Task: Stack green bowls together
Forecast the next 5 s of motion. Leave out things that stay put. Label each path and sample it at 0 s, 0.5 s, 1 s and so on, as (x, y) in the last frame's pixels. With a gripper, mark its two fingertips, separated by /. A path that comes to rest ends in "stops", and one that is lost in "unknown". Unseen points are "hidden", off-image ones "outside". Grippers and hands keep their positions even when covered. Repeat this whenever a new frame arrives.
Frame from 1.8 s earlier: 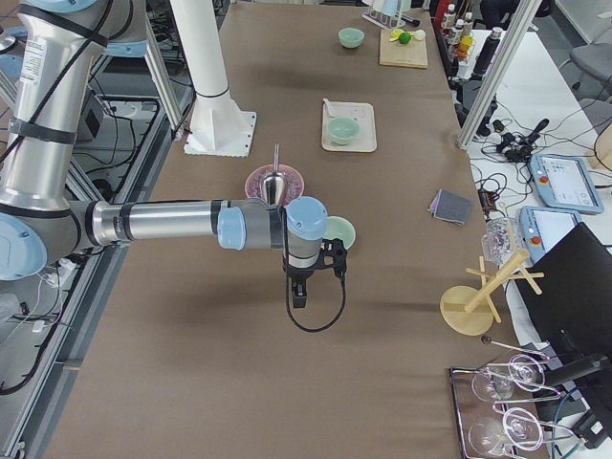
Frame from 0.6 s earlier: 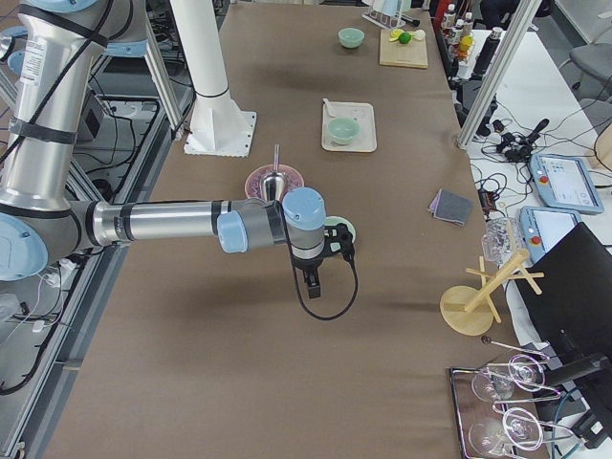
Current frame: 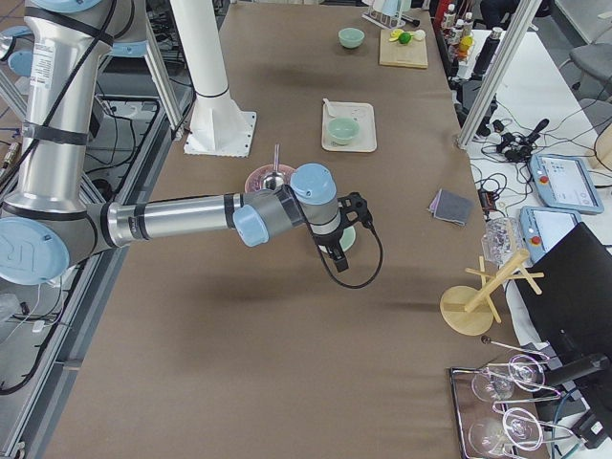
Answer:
green bowl: (351, 37) (351, 37) (351, 37) (351, 37) (351, 37) (351, 37) (351, 37) (355, 37) (356, 48) (351, 71) (347, 94)
robot's left gripper: outside outside/(350, 1) (354, 8)/(351, 16) (353, 20)/(349, 28) (351, 24)/(349, 30) (350, 27)/(348, 31) (350, 28)/(348, 31) (355, 29)/(355, 29) (357, 32)/(357, 32) (350, 59)/(350, 59) (342, 88)/(342, 88)
robot's right gripper: (328, 237)/(342, 265) (343, 220)/(351, 246) (347, 216)/(353, 241) stops

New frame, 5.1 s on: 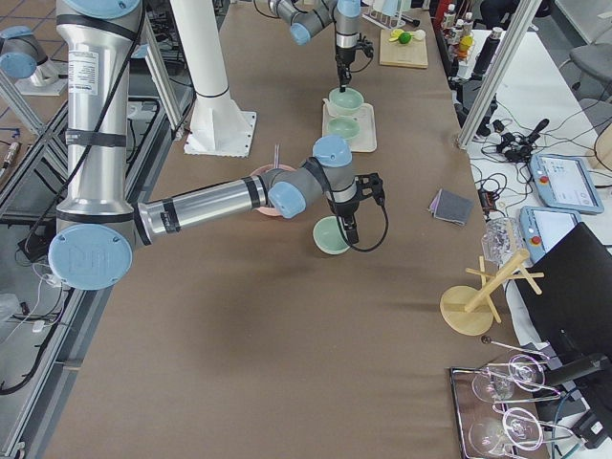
green bowl: (346, 100) (345, 109) (344, 117) (343, 125) stops
robot's left gripper: (340, 93)/(340, 94) (335, 107)/(336, 108) (337, 111)/(337, 112) (338, 114)/(339, 114) (339, 114)/(339, 115) (340, 116)/(340, 117) (341, 117)/(341, 117) (342, 111)/(345, 117) (347, 82)/(351, 92) (358, 33)/(356, 43) (349, 7)/(346, 14)
robot's right gripper: (347, 217)/(354, 241) (348, 216)/(354, 241) (348, 216)/(355, 241) (348, 216)/(355, 240) (348, 215)/(355, 240) (348, 215)/(355, 240) (349, 215)/(355, 240) (349, 215)/(355, 240) (348, 219)/(355, 244) (345, 233)/(349, 257) (339, 240)/(340, 261)

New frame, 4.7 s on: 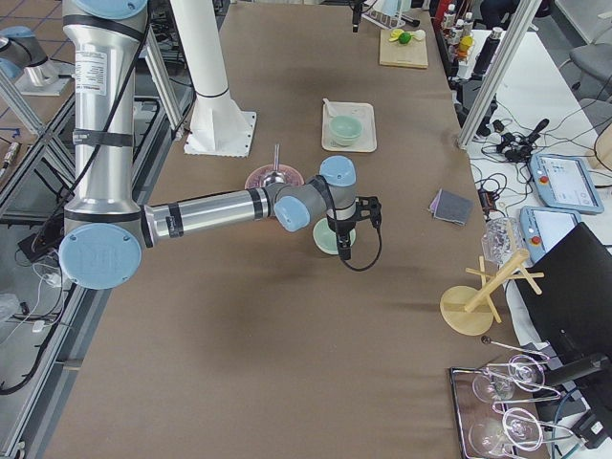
green bowl: (334, 235) (334, 235) (334, 235) (337, 228) (343, 214) (349, 200) (347, 168) (346, 137) (344, 112) stops
robot's left gripper: (354, 18)/(351, 26) (348, 3)/(345, 11) (347, 3)/(343, 10) (347, 3)/(343, 10) (346, 3)/(343, 10) (346, 3)/(342, 10) (346, 3)/(342, 10) (344, 3)/(341, 11) (342, 3)/(339, 11) stops
robot's right gripper: (341, 236)/(344, 259) (336, 241)/(337, 260) (333, 246)/(333, 258) (332, 248)/(332, 256) (334, 242)/(334, 245) (350, 208)/(350, 209) (354, 153)/(353, 154) (346, 127)/(345, 128) (341, 126)/(341, 127) stops

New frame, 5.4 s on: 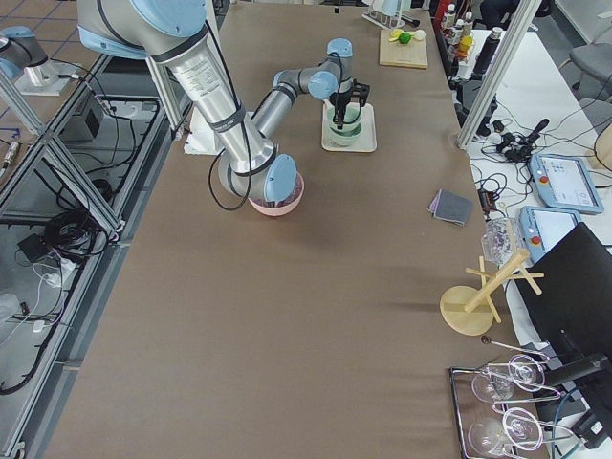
robot's right gripper: (340, 128)/(340, 129) (343, 131)/(342, 132) (343, 132)/(343, 133) (344, 133)/(343, 134) (342, 134)/(342, 134) (342, 136)/(342, 136) (342, 135)/(342, 136) (343, 134)/(343, 135) (346, 123)/(343, 134) (360, 127)/(358, 144) (367, 155)/(371, 174)

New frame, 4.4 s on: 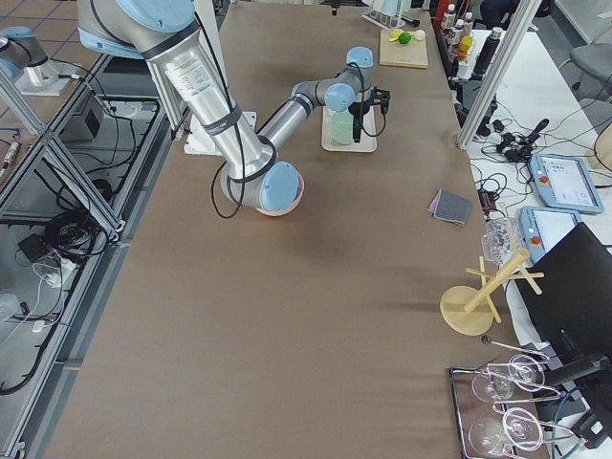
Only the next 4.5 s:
robot's left gripper: (335, 6)/(332, 13) (329, 5)/(328, 12) outside outside outside outside stops
robot's right gripper: (358, 124)/(356, 141) (367, 151)/(370, 170) (351, 204)/(358, 228) (316, 259)/(324, 288) (295, 282)/(298, 314) (294, 278)/(295, 311) stops

